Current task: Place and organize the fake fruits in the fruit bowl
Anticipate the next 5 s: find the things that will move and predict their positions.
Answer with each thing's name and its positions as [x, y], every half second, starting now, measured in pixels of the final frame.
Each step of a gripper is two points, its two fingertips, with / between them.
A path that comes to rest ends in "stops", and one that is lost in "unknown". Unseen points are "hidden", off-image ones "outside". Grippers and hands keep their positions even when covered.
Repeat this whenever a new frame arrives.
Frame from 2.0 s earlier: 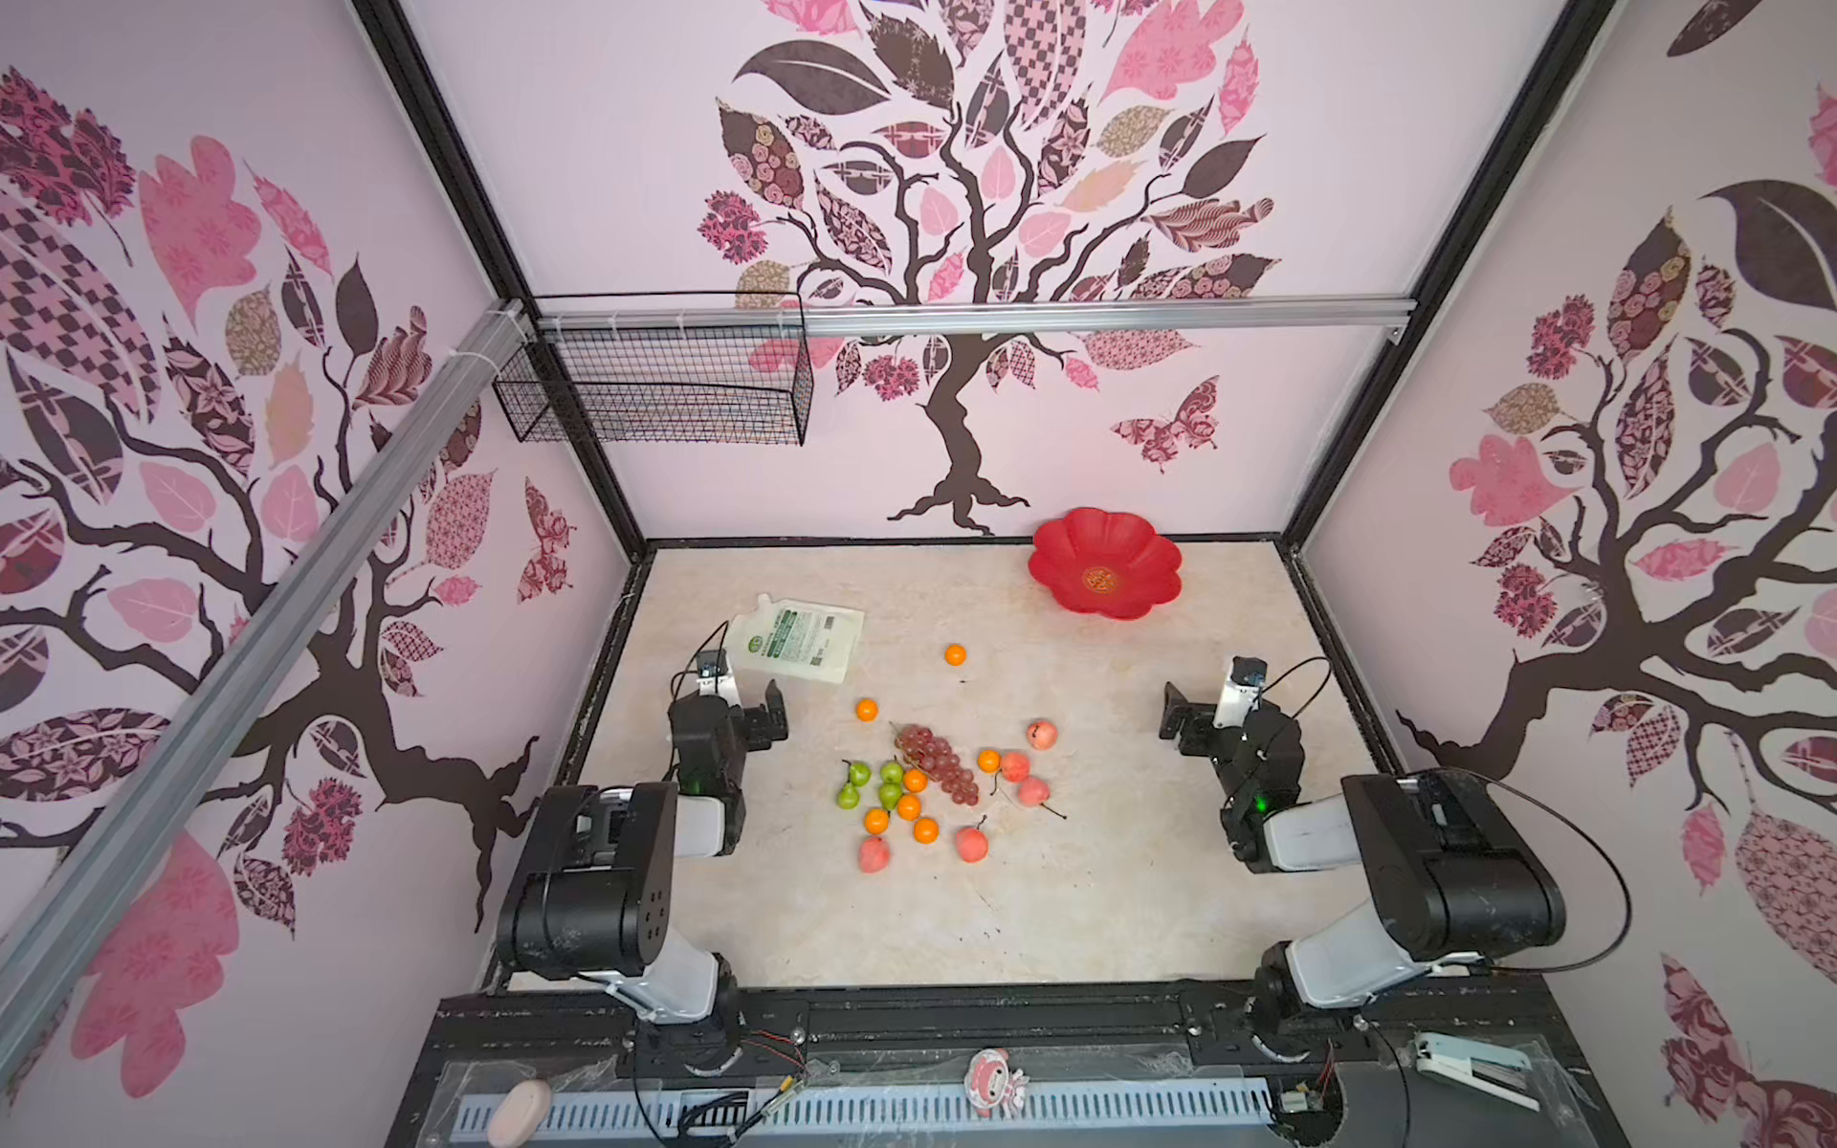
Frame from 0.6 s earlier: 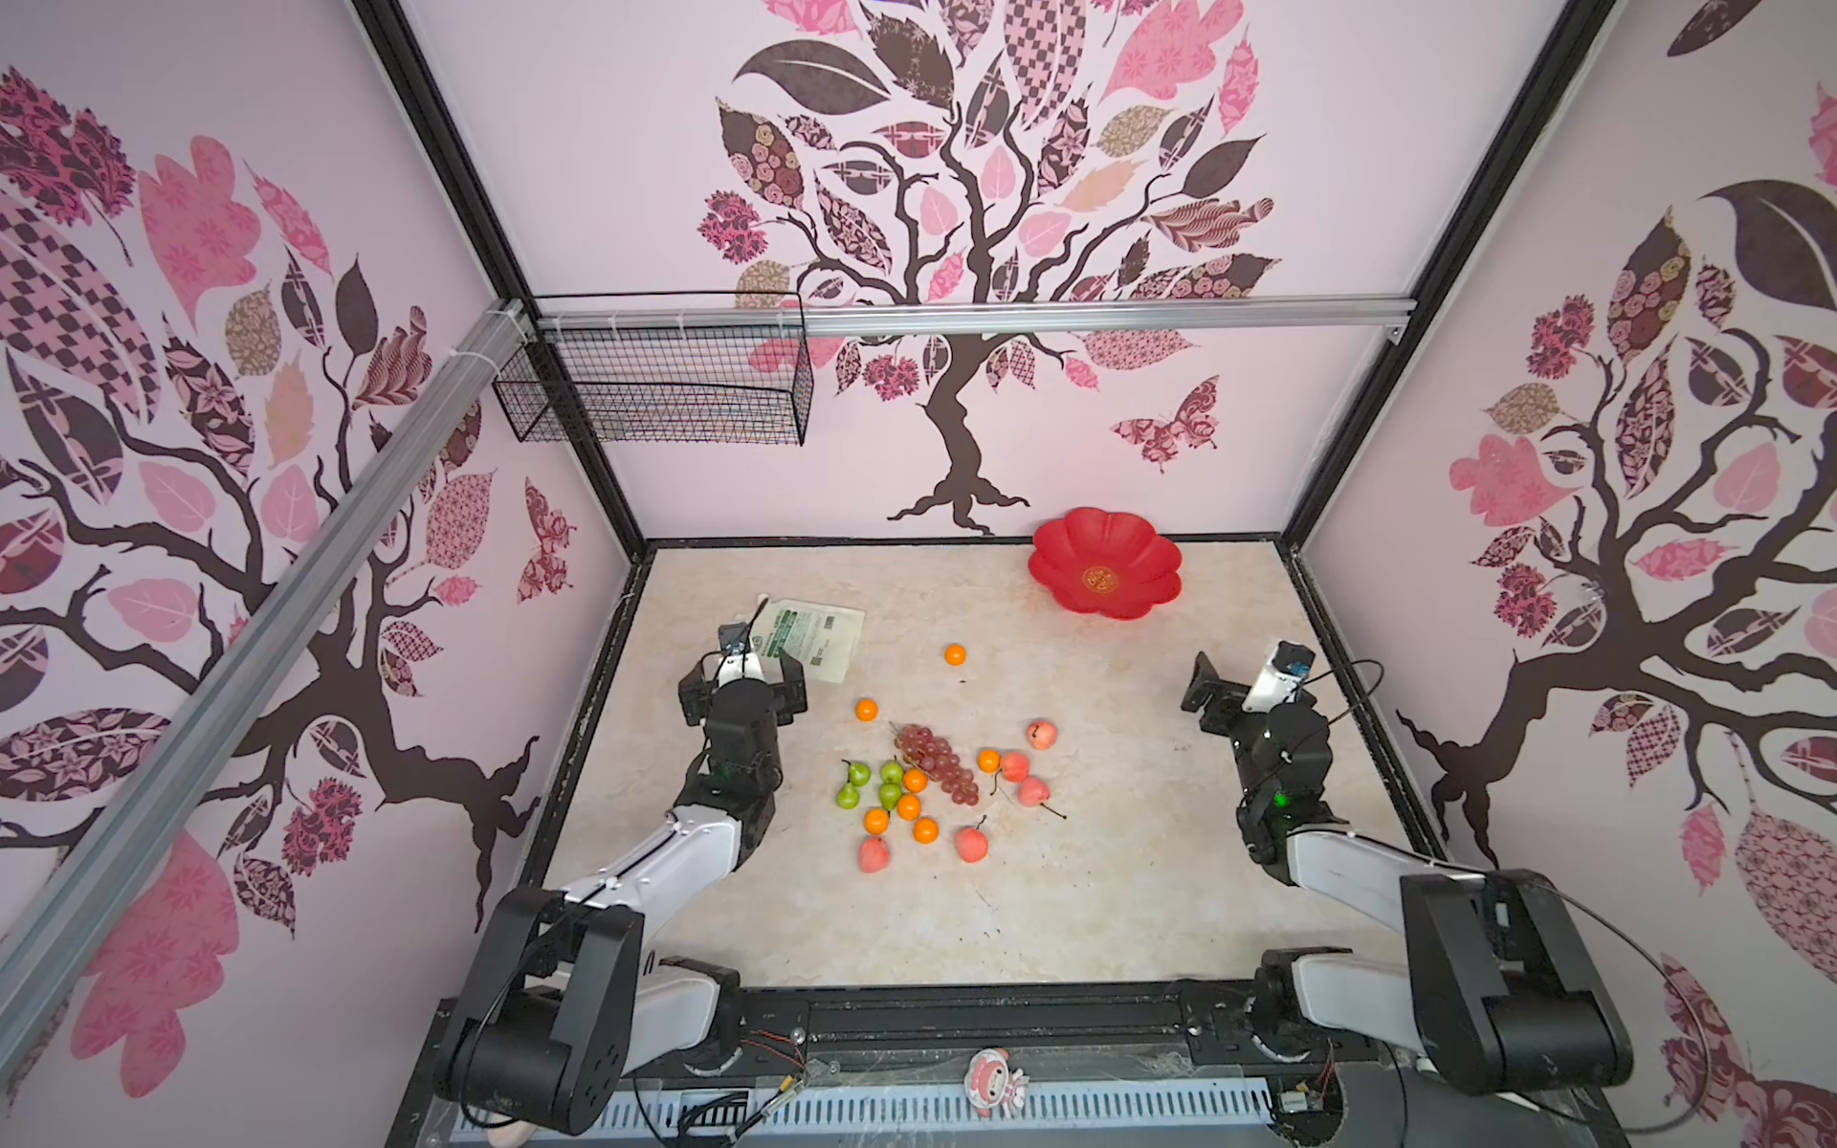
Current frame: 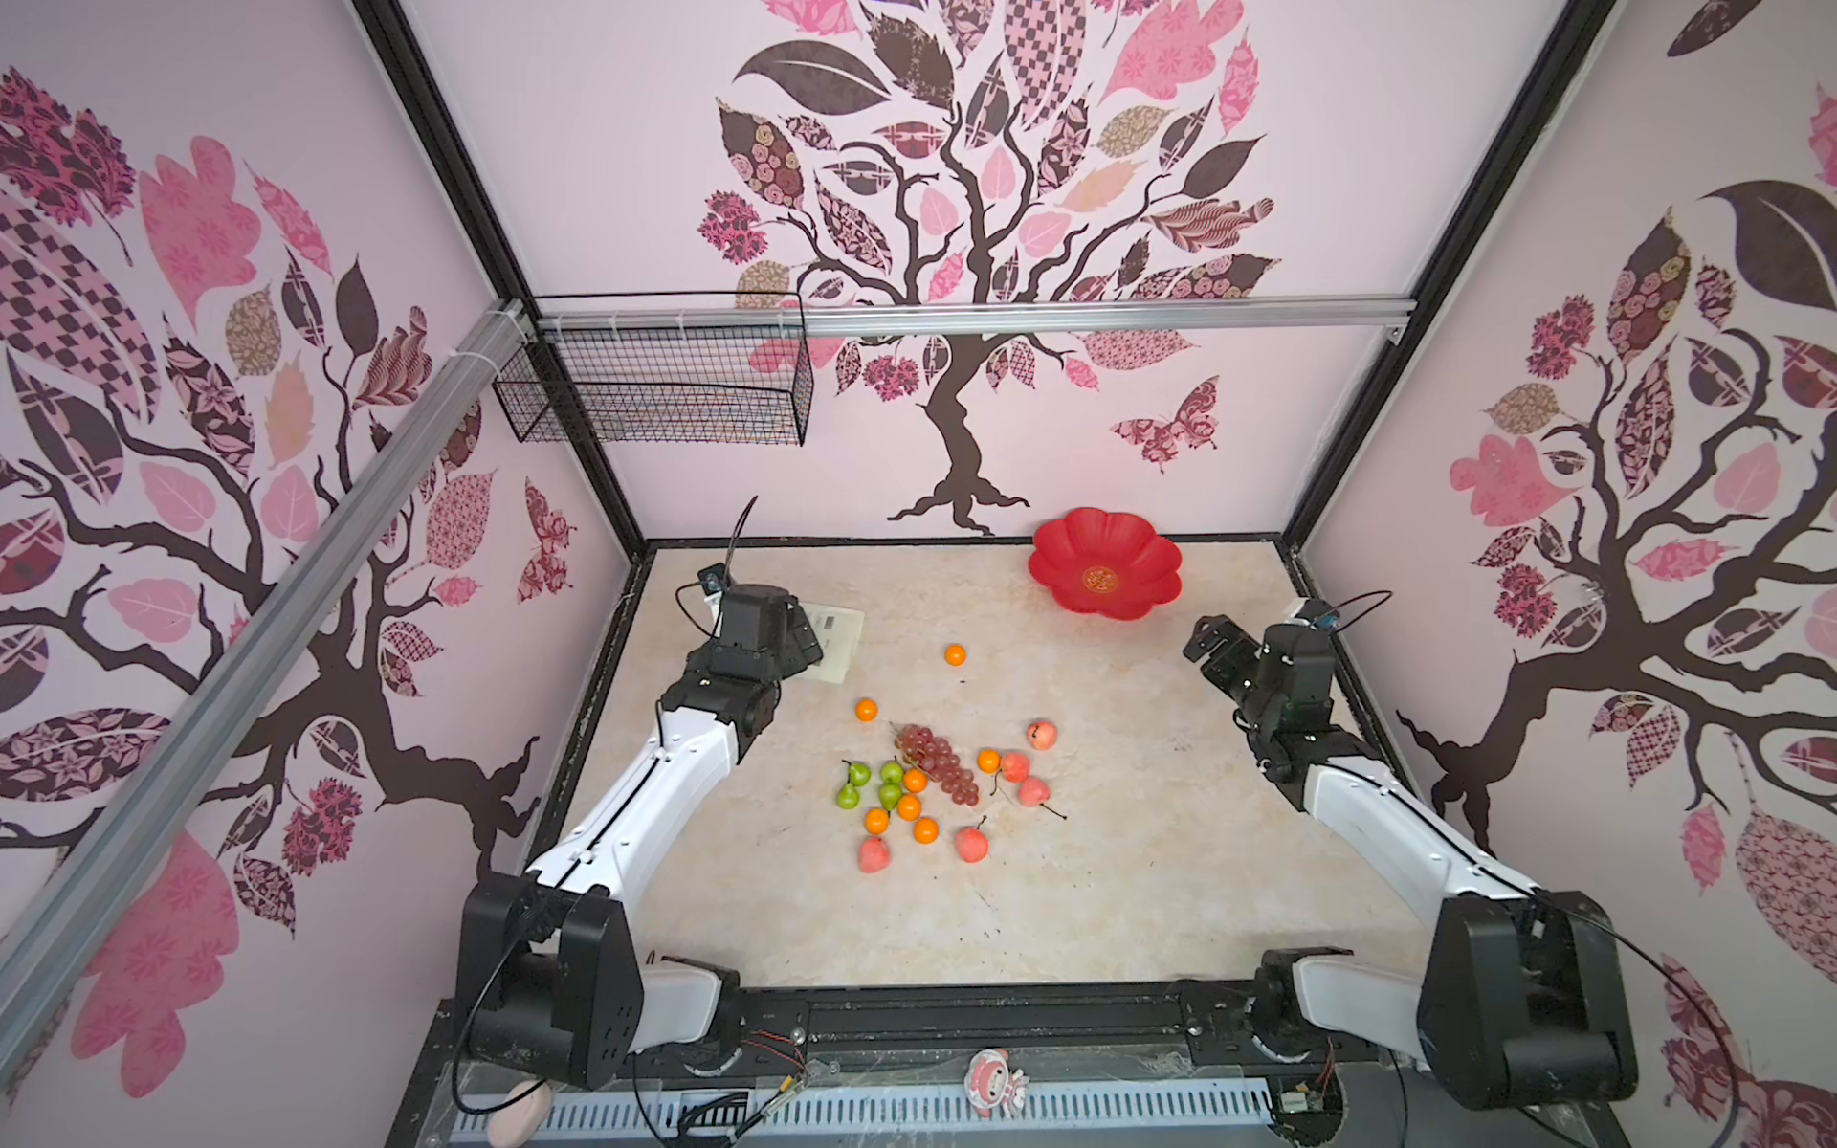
red flower-shaped bowl: [1105, 563] [1105, 563] [1105, 563] [1105, 563] [1103, 563] [1099, 565] [1095, 583] [1080, 619] [1048, 635] stops
robot's left gripper: [723, 653]/[792, 622] [909, 646]/[976, 651] [1001, 578]/[1062, 586] [1037, 605]/[1091, 603] [1040, 608]/[1093, 606] [1033, 610]/[1086, 606] [1014, 616]/[1068, 611] [1011, 676]/[1069, 675] [995, 693]/[1054, 690] [983, 696]/[1044, 695] [930, 702]/[993, 701]
robot's right gripper: [1201, 622]/[1251, 662] [1156, 608]/[1193, 644] [1145, 606]/[1165, 630] [1133, 600]/[1151, 622] [1130, 610]/[1142, 624] [1133, 615]/[1134, 616] [1134, 631]/[1135, 632] [1130, 670]/[1131, 671] [1098, 683]/[1099, 684] [1100, 672]/[1115, 685] [1108, 647]/[1130, 656]

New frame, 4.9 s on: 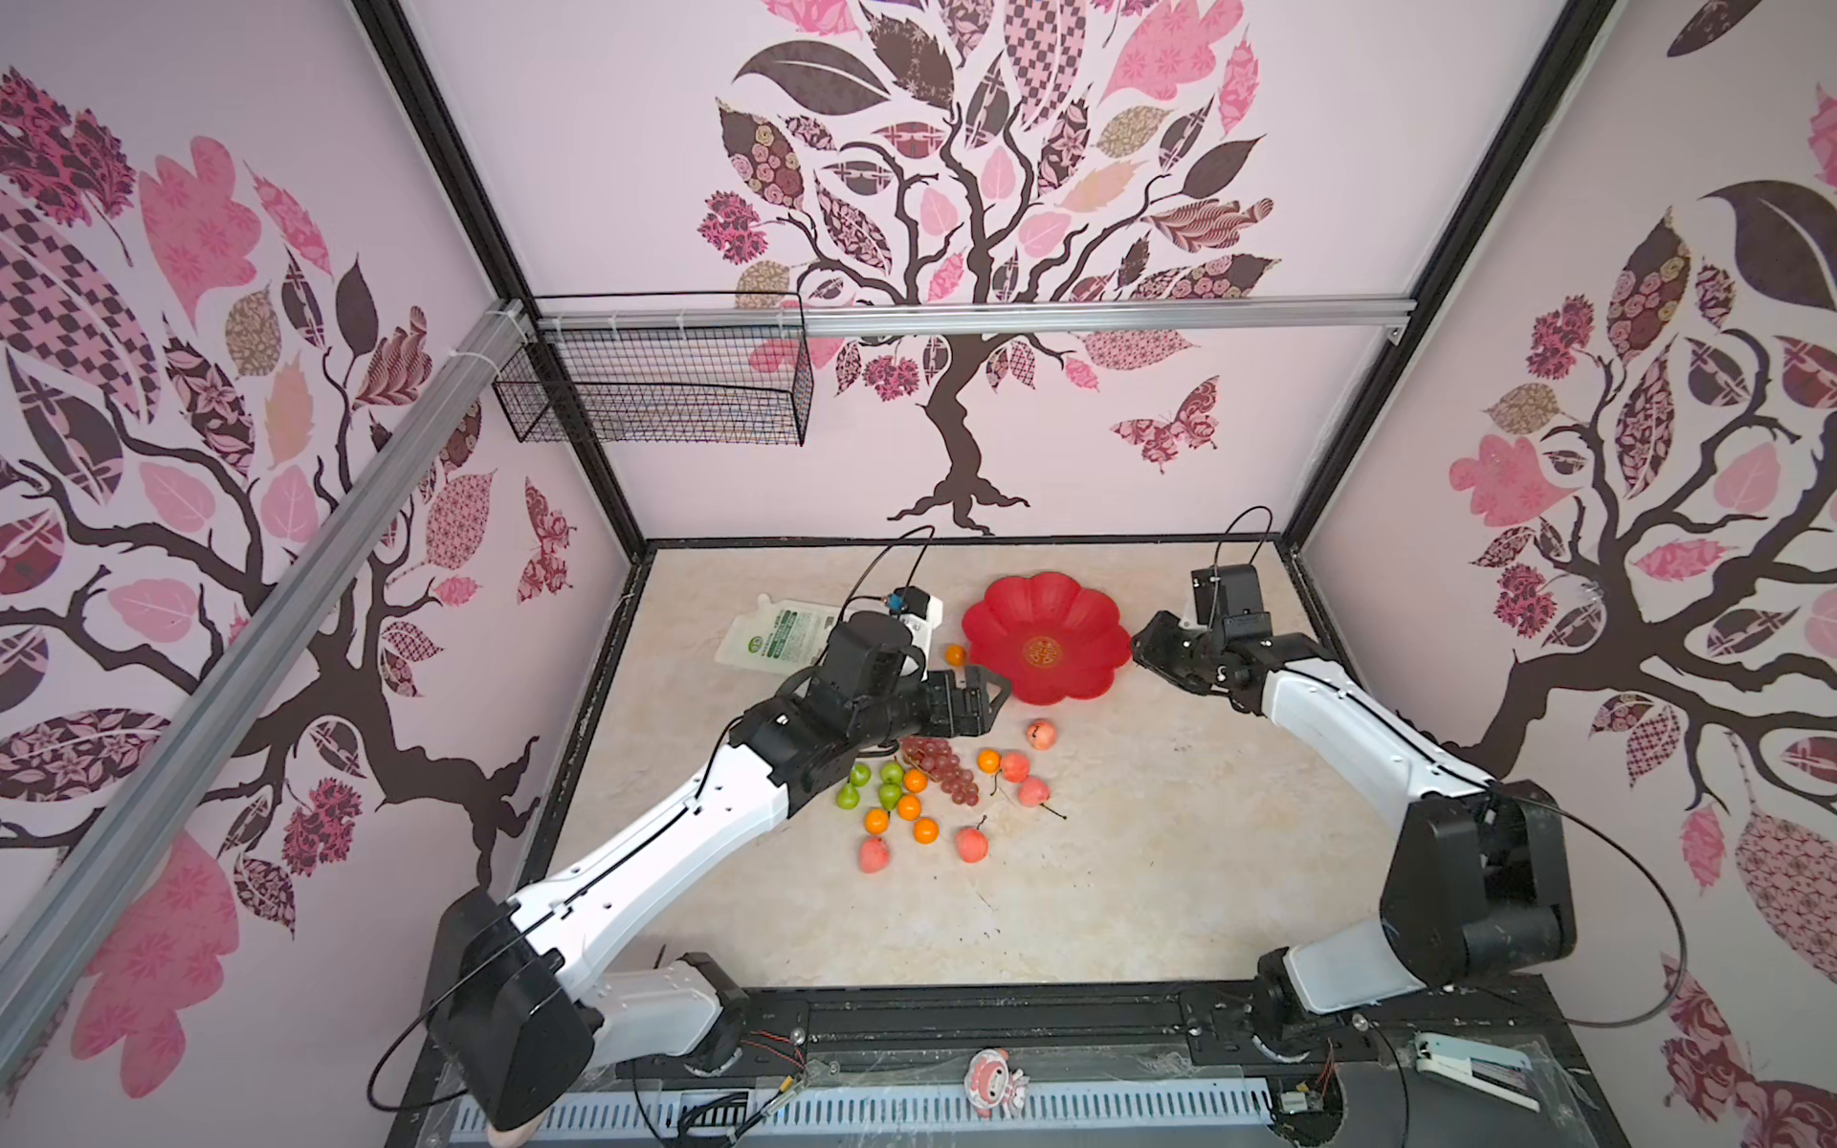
bunch of red grapes: [936, 761] [936, 761] [936, 761] [936, 761] [936, 761] [936, 761] [936, 761] [936, 761] [941, 766] [916, 723] [970, 677]
robot's left gripper: [946, 687]/[1009, 687] [865, 741]/[922, 725] [783, 765]/[820, 724] [768, 766]/[791, 718] [766, 767]/[789, 718] [765, 767]/[788, 719] [762, 777]/[789, 728] [758, 790]/[788, 740] [755, 770]/[793, 728] [798, 760]/[845, 731] [864, 693]/[922, 680]
robot's right gripper: [1127, 644]/[1147, 656] [965, 704]/[989, 695] [886, 735]/[906, 721] [864, 722]/[880, 709] [876, 727]/[892, 713] [884, 728]/[898, 714] [888, 728]/[896, 720] [889, 727]/[890, 726] [894, 724]/[895, 723] [899, 674]/[900, 674] [949, 606]/[950, 605]

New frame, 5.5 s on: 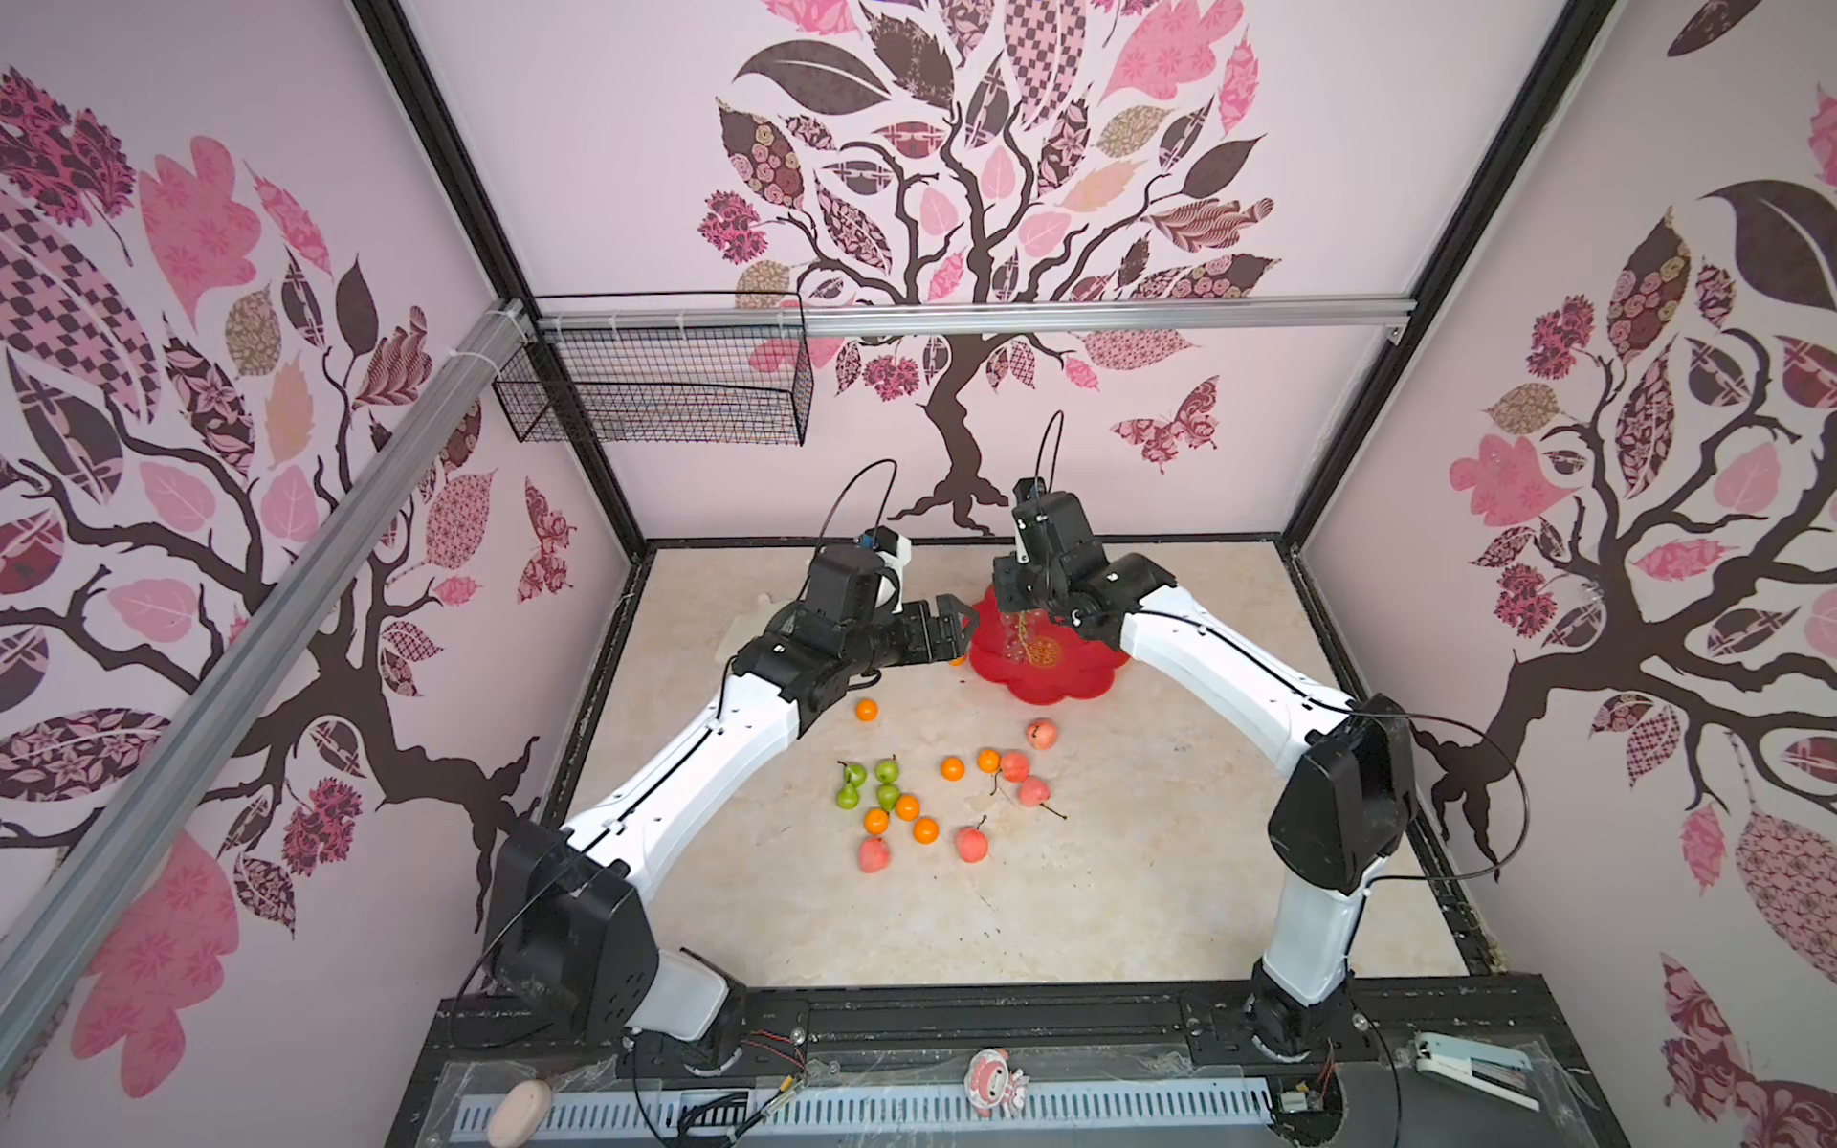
bunch of red grapes: [1025, 631] [1028, 630] [1033, 629] [1046, 630] [1059, 631] stops
small orange: [950, 766] [960, 793] [965, 812] [952, 794] [958, 785] [950, 782] [941, 787] [945, 780] [959, 772] hidden hidden
robot's left gripper: [915, 625]/[975, 617] [936, 615]/[995, 608] [947, 593]/[1007, 592] [962, 588]/[1019, 587] [988, 594]/[1038, 580] [1000, 605]/[1047, 588] [1011, 610]/[1058, 592] [974, 619]/[1031, 610] [947, 722]/[1011, 726] [926, 793]/[985, 793] [947, 810]/[1005, 798]
robot's right gripper: [1007, 570]/[1009, 570] [1044, 564]/[1044, 564] [1028, 568]/[1029, 568] [1060, 573]/[1061, 573] [1080, 569]/[1081, 569] [1096, 577]/[1096, 577] [1093, 569]/[1108, 572] [1105, 559]/[1121, 562] [1030, 626]/[1046, 625] [1071, 777]/[1087, 776] [1055, 817]/[1070, 814]

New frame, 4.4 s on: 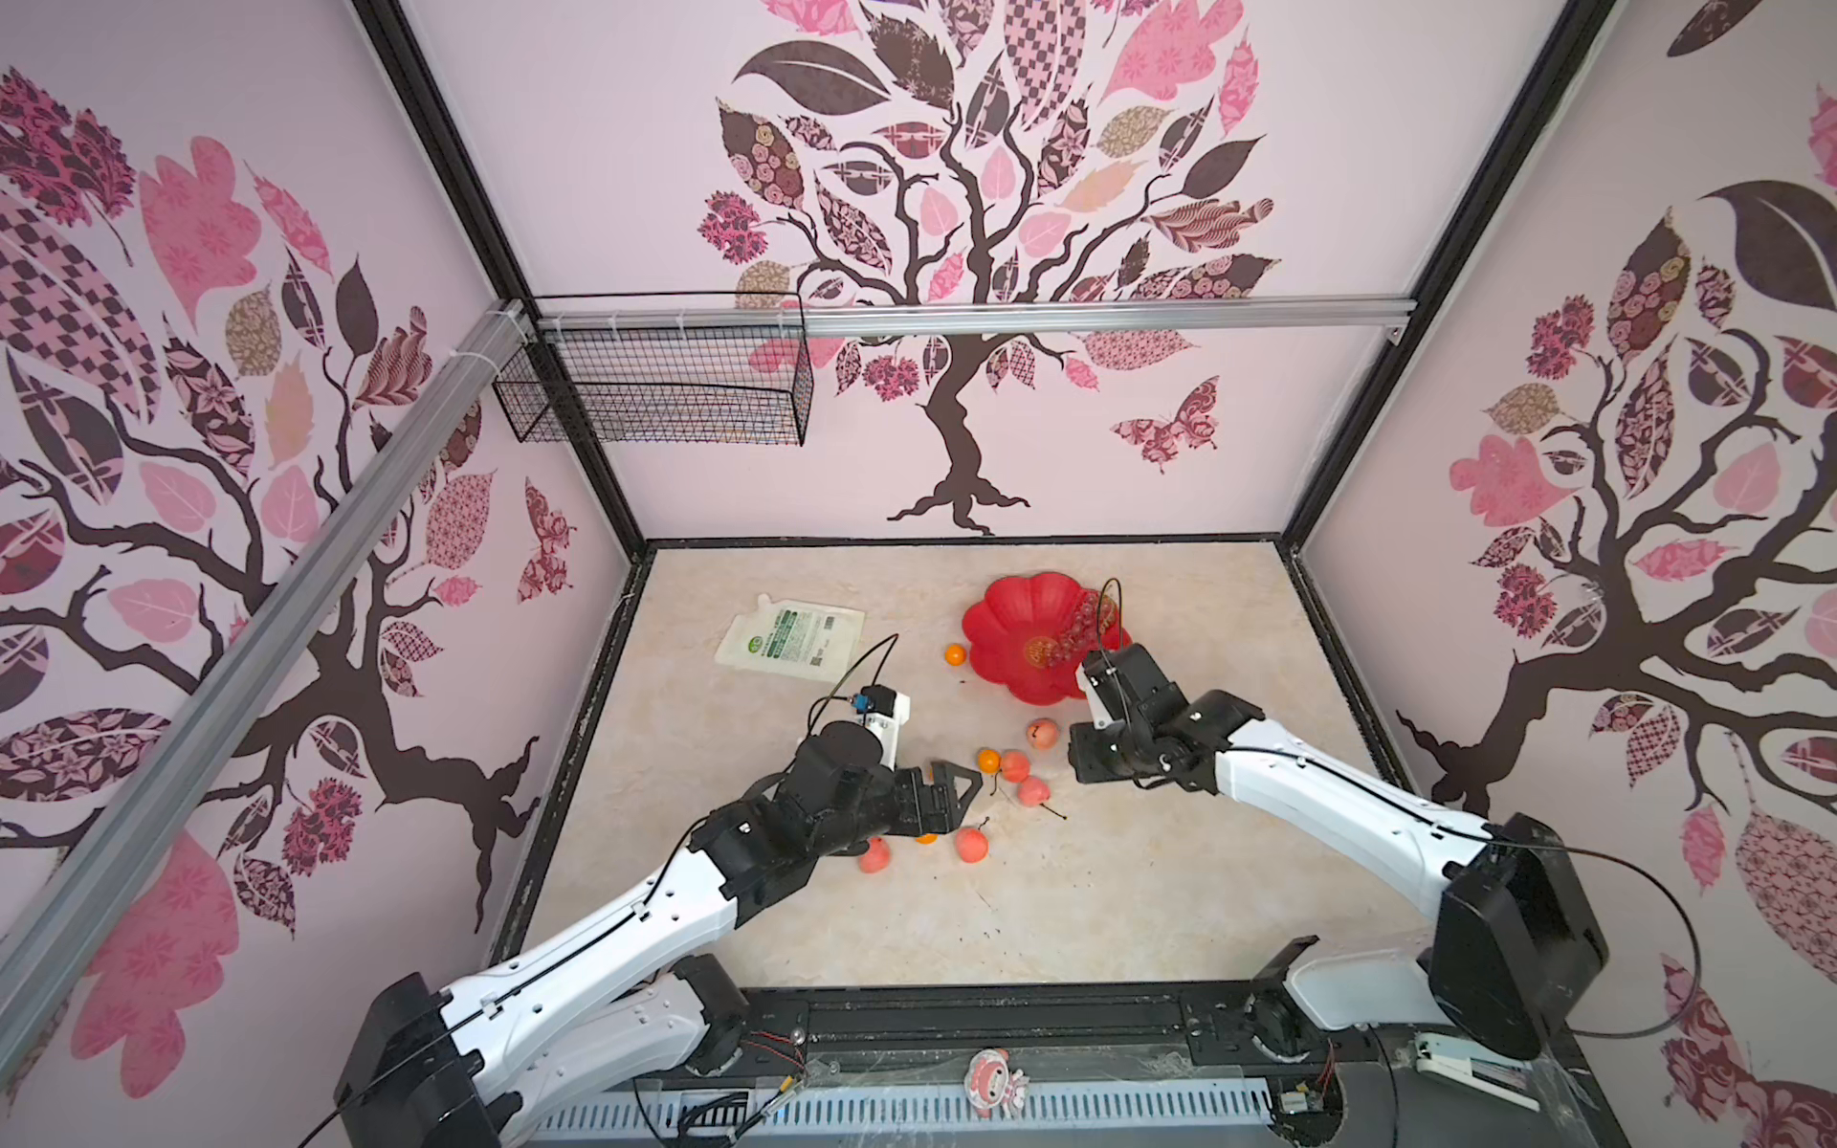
robot's left gripper: [922, 781]/[981, 781] [947, 812]/[1006, 801] [940, 809]/[997, 793] [939, 813]/[996, 796] [941, 817]/[998, 800] [941, 817]/[997, 800] [940, 815]/[997, 799] [930, 796]/[988, 781] [958, 745]/[1017, 730] [962, 701]/[1016, 681] [971, 683]/[1025, 662]
robot's right gripper: [1068, 757]/[1084, 756] [1057, 814]/[1072, 811] [1046, 823]/[1063, 818] [1040, 817]/[1057, 812] [1037, 813]/[1052, 809] [1041, 810]/[1048, 808] [1046, 812]/[1046, 812] [1066, 797]/[1066, 797] [1066, 727]/[1066, 727] [1076, 688]/[1076, 688] [1066, 680]/[1066, 680]

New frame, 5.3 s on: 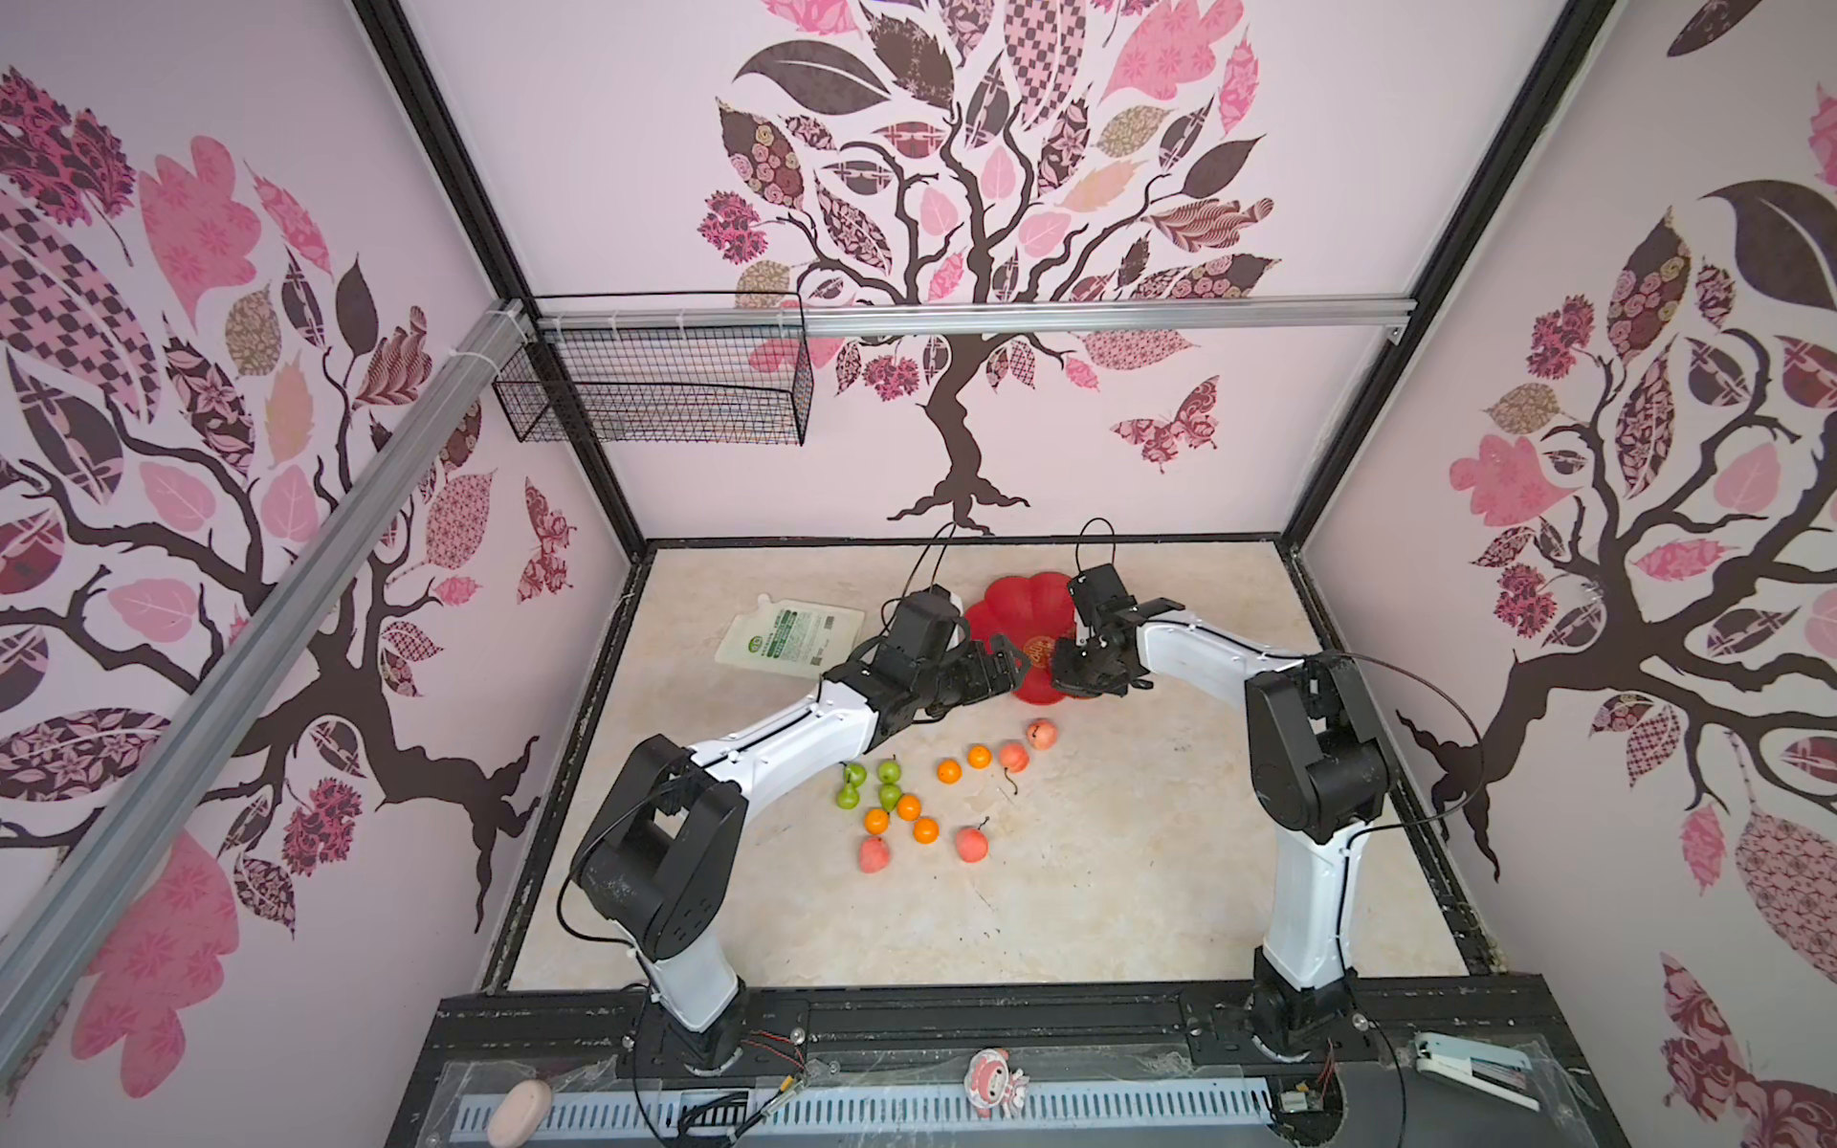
robot's left gripper: [973, 682]/[1026, 661] [975, 670]/[1030, 650] [968, 661]/[1026, 650] [917, 737]/[974, 720] [909, 724]/[961, 700] [907, 723]/[960, 699] [906, 725]/[958, 700] [907, 729]/[960, 704] [917, 746]/[976, 733] [949, 717]/[1011, 710] [978, 680]/[1039, 669]
robot's right gripper: [1066, 684]/[1066, 684] [1063, 680]/[1073, 682] [1075, 680]/[1093, 682] [1038, 733]/[1057, 730] [1026, 730]/[1045, 726] [1022, 727]/[1039, 723] [1026, 724]/[1036, 722] [1031, 723]/[1033, 723] [1047, 718]/[1047, 718] [1094, 677]/[1095, 677] [1120, 644]/[1120, 644]

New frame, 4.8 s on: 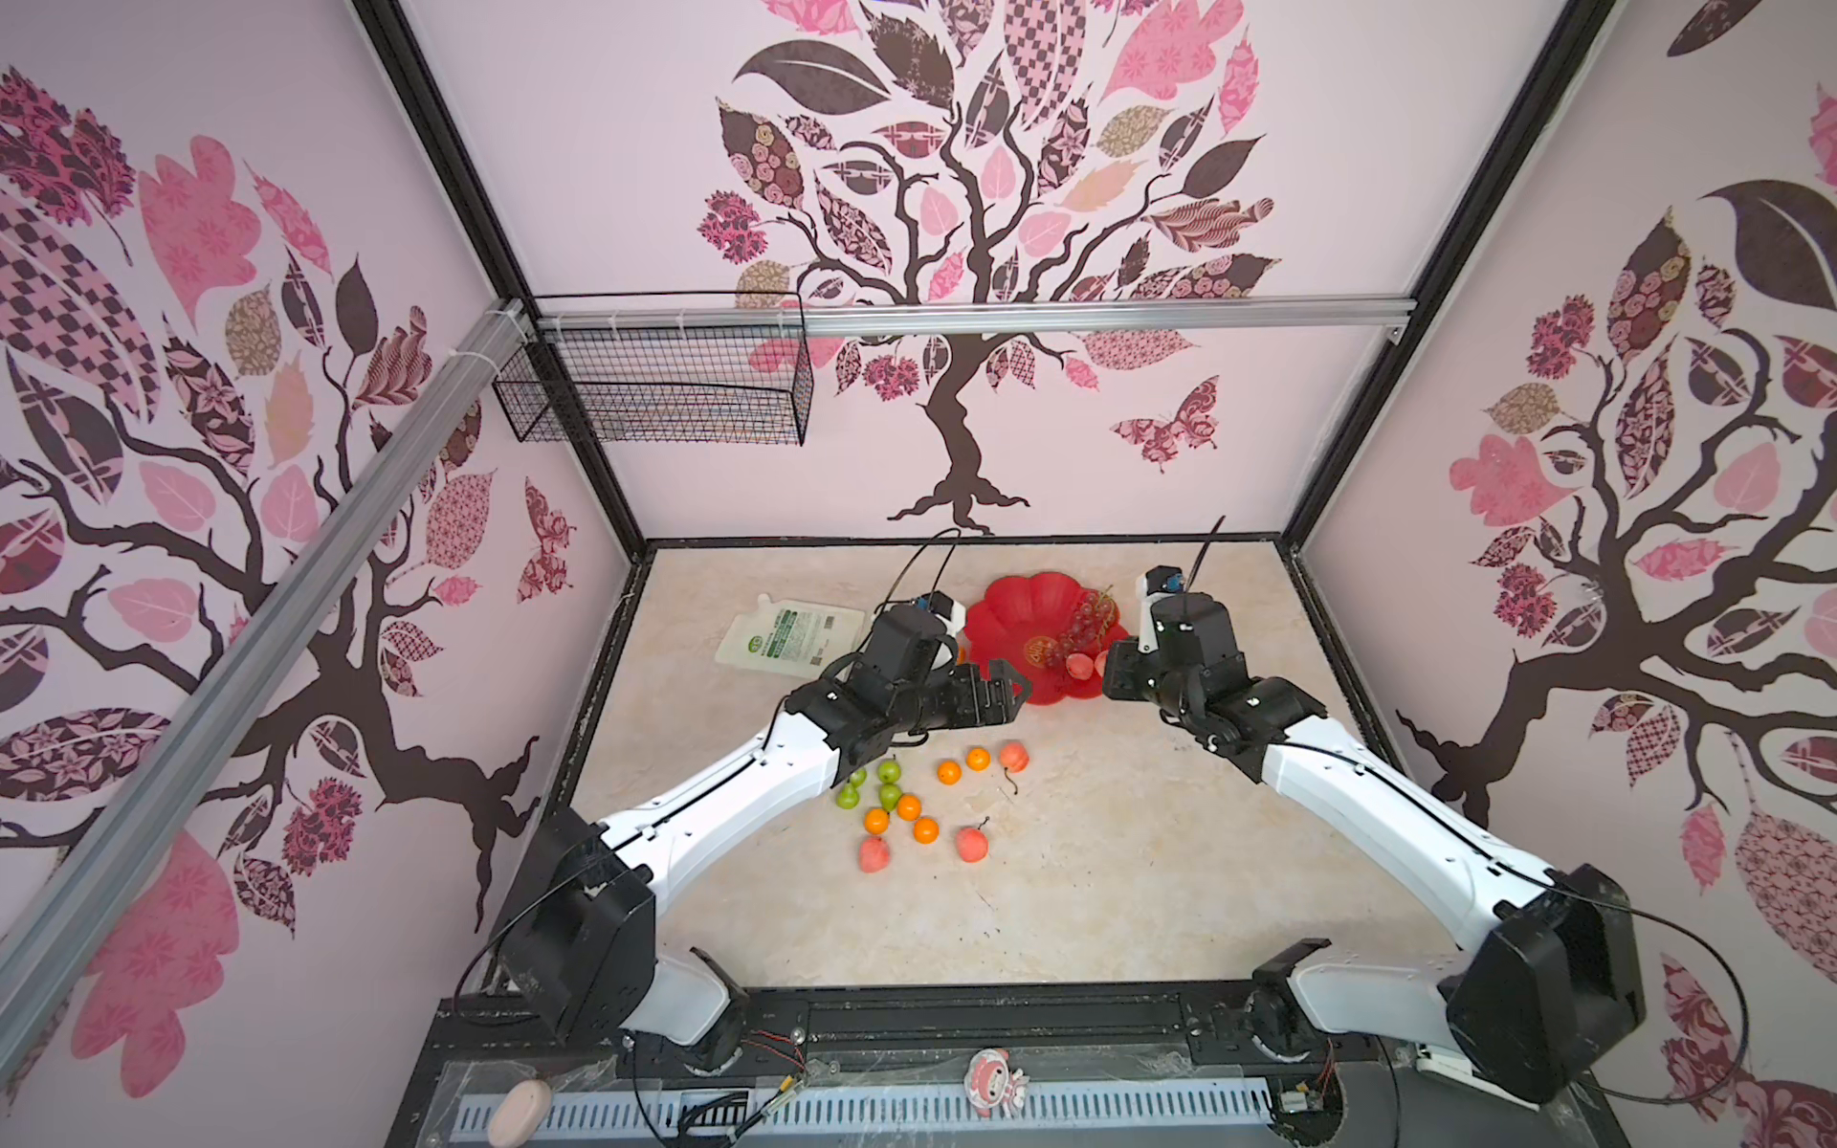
robot's left gripper: [966, 697]/[1028, 688] [990, 661]/[1048, 646] [1011, 650]/[1066, 633] [1014, 656]/[1068, 639] [1014, 655]/[1067, 638] [1014, 647]/[1068, 631] [992, 643]/[1051, 634] [928, 741]/[989, 732] [878, 773]/[930, 747] stops
robot's right gripper: [1112, 651]/[1112, 651] [1113, 636]/[1113, 636] [1107, 629]/[1107, 629] [1102, 637]/[1103, 638] [1090, 644]/[1090, 644] [1084, 641]/[1094, 643] [1103, 624]/[1120, 628] [1056, 720]/[1071, 720] [1026, 785]/[1040, 781] [1014, 791]/[1027, 787] [1006, 788]/[1019, 784]

